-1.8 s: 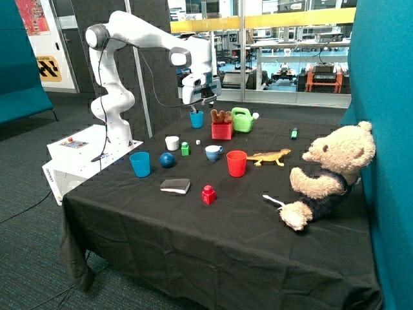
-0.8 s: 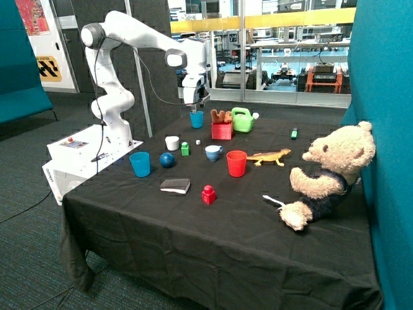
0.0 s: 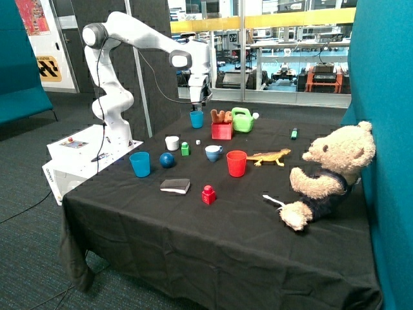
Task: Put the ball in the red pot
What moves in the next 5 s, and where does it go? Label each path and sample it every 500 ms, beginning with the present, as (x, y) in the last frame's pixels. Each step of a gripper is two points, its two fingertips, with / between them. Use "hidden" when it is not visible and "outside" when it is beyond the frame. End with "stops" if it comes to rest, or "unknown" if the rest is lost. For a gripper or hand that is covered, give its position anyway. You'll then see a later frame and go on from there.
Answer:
gripper: (201, 110)/(204, 107) (205, 109)/(208, 105) (211, 108)/(212, 104) (214, 108)/(215, 103) (213, 109)/(215, 105) (215, 111)/(216, 106) (216, 112)/(217, 107) (217, 114)/(218, 109) (218, 115)/(219, 110) (220, 118)/(221, 113) (222, 119)/(223, 114)

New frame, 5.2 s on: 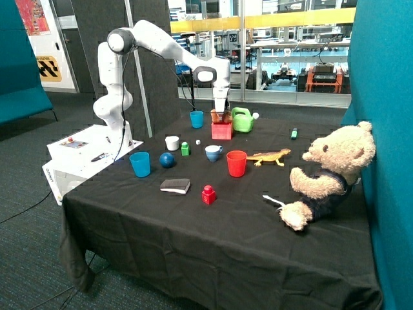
small brown teddy bear: (221, 119) (221, 119) (222, 114) (222, 110) (222, 107) (220, 112) (218, 116) (216, 122) (216, 129) (215, 133) (214, 133)
gripper: (222, 120)/(223, 115) (221, 122)/(222, 117) (221, 119)/(221, 119) (221, 117)/(222, 116) (221, 106)/(221, 106) (220, 107)/(220, 106) (216, 113)/(217, 113) (214, 122)/(215, 121) (213, 130)/(214, 130) (213, 134)/(213, 133) (211, 134)/(212, 133)

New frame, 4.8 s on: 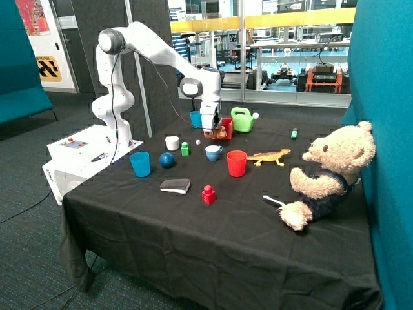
small brown teddy bear: (215, 133) (212, 134) (212, 136) (211, 140) stops
gripper: (212, 134)/(213, 133) (210, 136)/(212, 133) (210, 138)/(212, 135) (210, 140)/(212, 135) (208, 138)/(211, 131) (204, 131)/(205, 124) (200, 129)/(200, 122) (195, 131)/(195, 124) (189, 135)/(189, 128) (183, 141)/(183, 133) (181, 146)/(182, 138)

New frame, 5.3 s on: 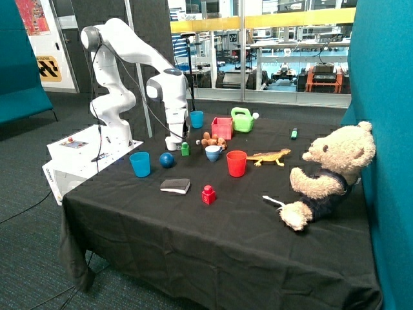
gripper: (179, 148)/(180, 140) (179, 145)/(180, 137) (171, 141)/(173, 133) (170, 145)/(171, 137) (168, 152)/(168, 143) (163, 155)/(164, 147) (161, 156)/(162, 148) (164, 157)/(165, 149) (164, 160)/(166, 152) stops

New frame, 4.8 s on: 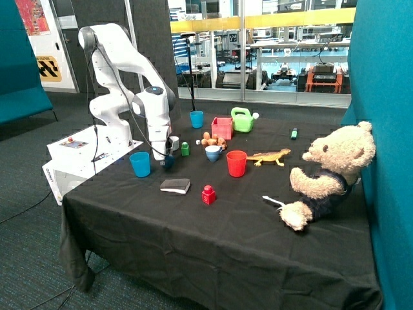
dark blue ball: (166, 160) (167, 160) (166, 160) (165, 154) (167, 148) (171, 140) (174, 132) (179, 123) (182, 117) (186, 114) (189, 114)
gripper: (163, 163)/(165, 155) (165, 161)/(165, 156) (164, 159)/(164, 157) (163, 155)/(164, 152) (165, 149)/(165, 146) (170, 139)/(169, 137) (173, 131)/(173, 129) (178, 123)/(178, 121) (183, 115)/(182, 114) (186, 114)/(185, 112) (189, 114)/(188, 113)

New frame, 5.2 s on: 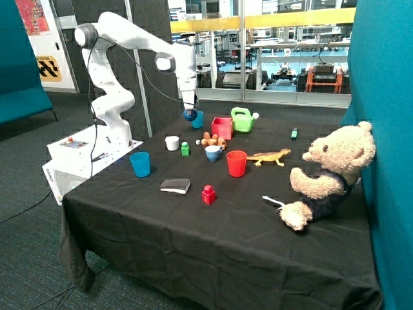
dark blue ball: (190, 114) (194, 112) (200, 109) (207, 107) (211, 108) (215, 110) (216, 114) (218, 117) (221, 118) (222, 121) (222, 122)
gripper: (190, 114)/(189, 113) (194, 112)/(193, 110) (199, 109)/(199, 107) (207, 107)/(207, 106) (211, 108)/(211, 107) (215, 110)/(215, 109) (216, 114)/(216, 113) (219, 116)/(218, 115) (222, 118)/(221, 116) (223, 123)/(222, 121) (223, 123)/(222, 122)

